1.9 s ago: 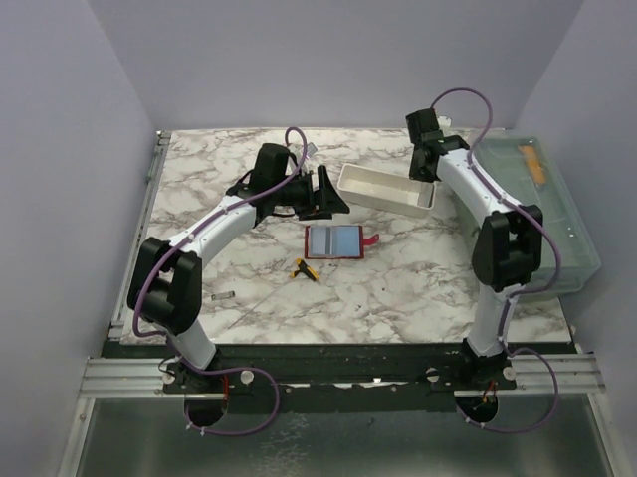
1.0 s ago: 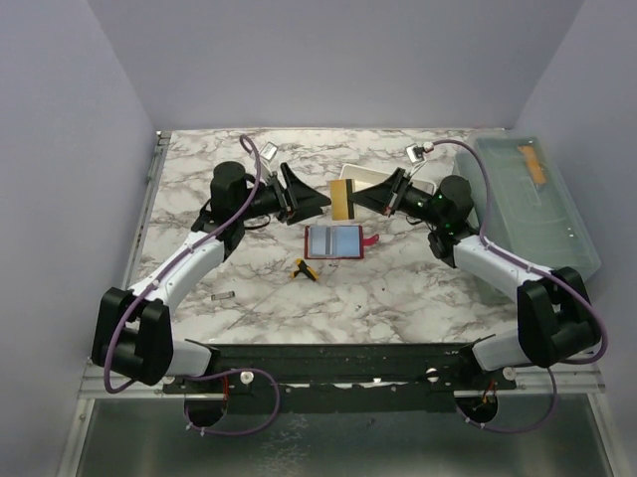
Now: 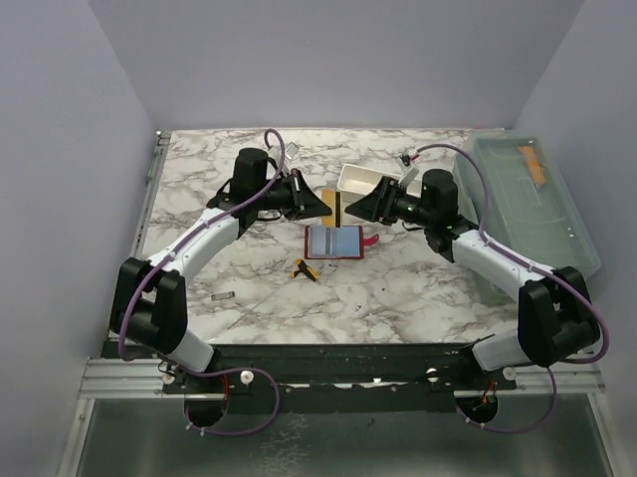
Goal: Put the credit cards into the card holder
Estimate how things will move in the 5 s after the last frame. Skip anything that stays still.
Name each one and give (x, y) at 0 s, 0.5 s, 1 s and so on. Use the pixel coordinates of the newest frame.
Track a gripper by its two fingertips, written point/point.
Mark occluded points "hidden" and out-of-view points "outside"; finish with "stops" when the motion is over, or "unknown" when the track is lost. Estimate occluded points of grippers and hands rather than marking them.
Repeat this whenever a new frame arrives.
gold credit card: (330, 209) (318, 241) (321, 244) (324, 245) (327, 245) (329, 244) (332, 240) (334, 237) (332, 240) stops
robot's left gripper: (330, 211)/(330, 210) (318, 242)/(318, 242) (322, 245)/(322, 245) (324, 247)/(324, 247) (327, 247)/(327, 247) (329, 244)/(329, 244) (332, 238)/(332, 238) (335, 238)/(335, 238) (330, 241)/(339, 236) (328, 240)/(342, 236) (325, 239)/(345, 236)
robot's right gripper: (346, 209)/(355, 211) (347, 236)/(352, 237) (351, 241)/(354, 241) (351, 240)/(353, 240) (351, 240)/(352, 240) (352, 241)/(352, 241) (351, 241)/(352, 241) (351, 241)/(352, 241) (358, 241)/(361, 241) stops

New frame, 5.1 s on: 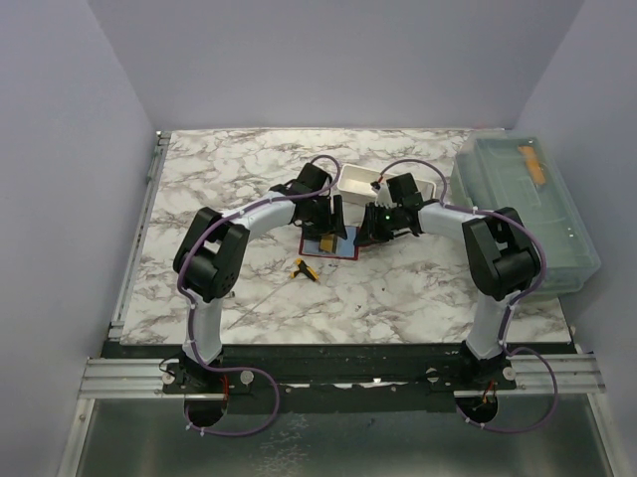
robot's left gripper: (324, 239)/(344, 236) (326, 241)/(346, 239) (316, 240)/(339, 238) (315, 239)/(337, 236) (309, 239)/(331, 237) (313, 239)/(334, 237) (330, 244)/(348, 240) (321, 241)/(343, 238) (325, 243)/(344, 239) (328, 242)/(349, 239) (329, 239)/(334, 238)

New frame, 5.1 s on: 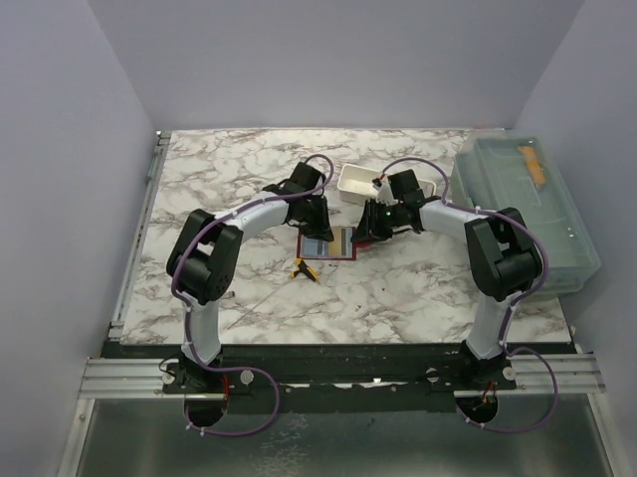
gold credit card: (337, 241) (337, 241) (337, 241) (336, 241) (336, 241) (331, 241) (319, 241) stops
robot's left gripper: (330, 239)/(333, 238) (326, 244)/(327, 244) (326, 244)/(327, 244) (326, 244)/(327, 244) (327, 245)/(327, 244) (325, 244)/(329, 243) (290, 205)/(303, 201) (298, 189)/(313, 184) (301, 209)/(317, 206) stops
robot's right gripper: (352, 239)/(356, 241) (346, 238)/(351, 240) (344, 239)/(350, 241) (342, 239)/(348, 241) (343, 241)/(349, 244) (338, 238)/(344, 241) (309, 231)/(316, 233) (344, 210)/(360, 214) (413, 181)/(438, 186) (427, 195)/(444, 196) (434, 195)/(448, 195)

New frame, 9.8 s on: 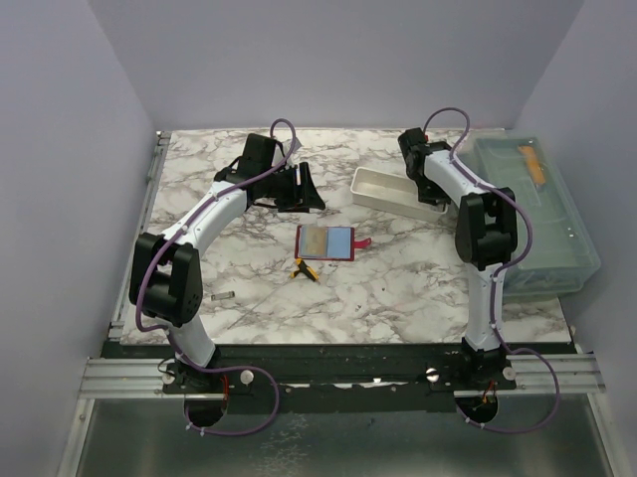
silver credit card: hidden (442, 206) (443, 206) (443, 204) (442, 202) (438, 201) (427, 176) (360, 196) (344, 193) (330, 207) (313, 244)
robot's left gripper: (310, 209)/(324, 206) (311, 210)/(326, 206) (311, 210)/(326, 207) (311, 210)/(326, 207) (312, 210)/(326, 207) (312, 210)/(326, 207) (314, 211)/(331, 206) (327, 205)/(335, 197) (338, 196)/(340, 193) (334, 202)/(334, 202) (312, 248)/(312, 248)
robot's right gripper: (439, 203)/(451, 202) (444, 202)/(453, 201) (447, 202)/(453, 201) (449, 200)/(449, 200) (438, 201)/(438, 201) (437, 203)/(439, 203) (430, 169)/(430, 169) (364, 193)/(364, 193) (349, 191)/(349, 191) (344, 199)/(349, 202) (343, 227)/(346, 227)

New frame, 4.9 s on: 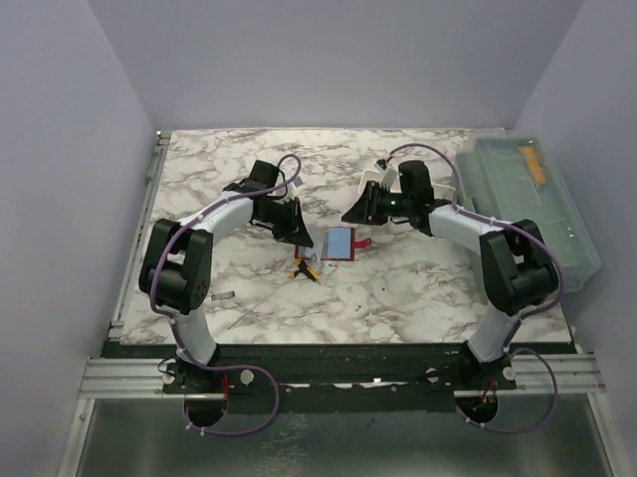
silver credit card: (312, 244) (317, 243) (318, 247) (322, 242) (325, 240) (329, 241) (331, 243) (332, 243) (338, 246) stops
robot's left gripper: (312, 244)/(312, 244) (317, 243)/(317, 243) (317, 247)/(317, 247) (320, 243)/(320, 243) (324, 238)/(324, 238) (324, 242)/(330, 239) (327, 243)/(340, 242) (323, 243)/(341, 242) (332, 246)/(349, 245) (325, 240)/(339, 237) (327, 245)/(330, 244)
robot's right gripper: (343, 219)/(346, 220) (345, 238)/(345, 238) (346, 240)/(346, 240) (345, 240)/(345, 240) (344, 239)/(344, 239) (350, 238)/(351, 238) (351, 239)/(352, 240) (351, 240)/(352, 240) (353, 241)/(354, 242) (353, 238)/(359, 240) (346, 239)/(353, 242)

